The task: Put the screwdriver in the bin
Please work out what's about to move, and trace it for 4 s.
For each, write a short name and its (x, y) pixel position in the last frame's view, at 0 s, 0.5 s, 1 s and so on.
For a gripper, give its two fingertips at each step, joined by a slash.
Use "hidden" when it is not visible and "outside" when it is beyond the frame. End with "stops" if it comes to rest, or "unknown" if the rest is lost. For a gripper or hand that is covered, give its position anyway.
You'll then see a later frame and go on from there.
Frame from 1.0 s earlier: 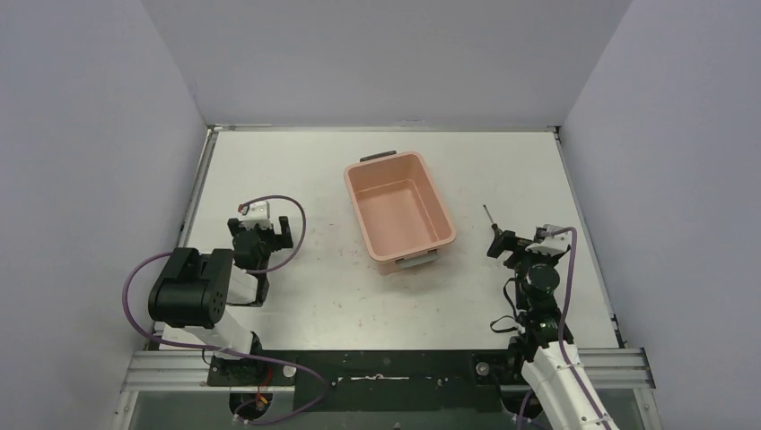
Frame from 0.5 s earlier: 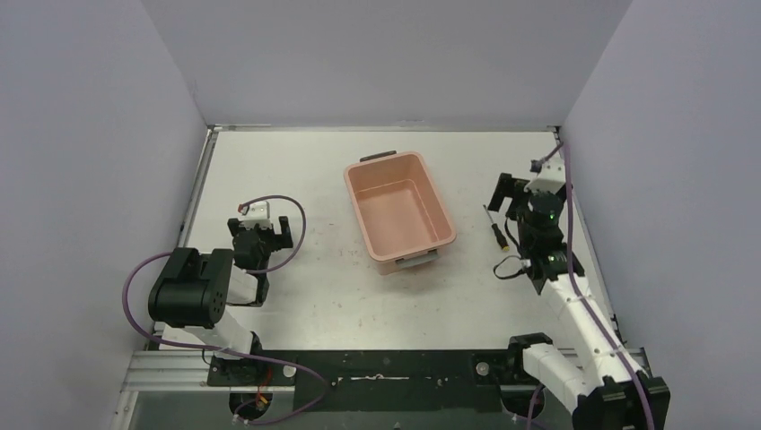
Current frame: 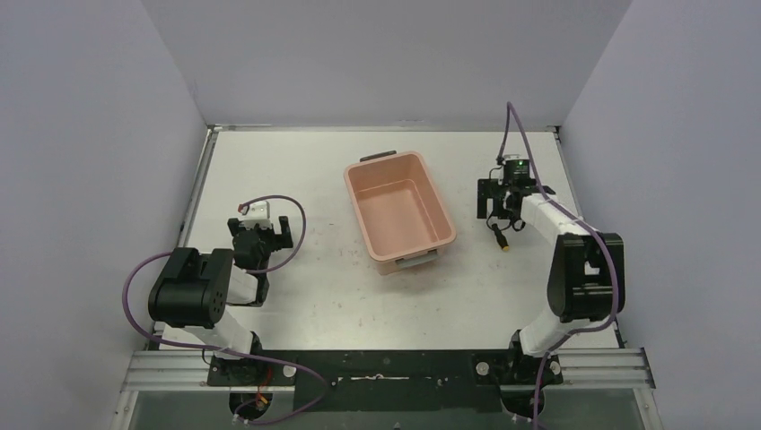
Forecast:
black and yellow screwdriver: (496, 229) (492, 230) (507, 195) (441, 181) (399, 189) (401, 221) (402, 229) stops
right gripper: (482, 216)/(517, 217) (489, 230)/(497, 230) (504, 196)/(512, 196) (437, 183)/(446, 183) (396, 191)/(404, 190) (397, 223)/(406, 220) (396, 213)/(433, 210) (441, 194)/(484, 198) (495, 219)/(539, 226)

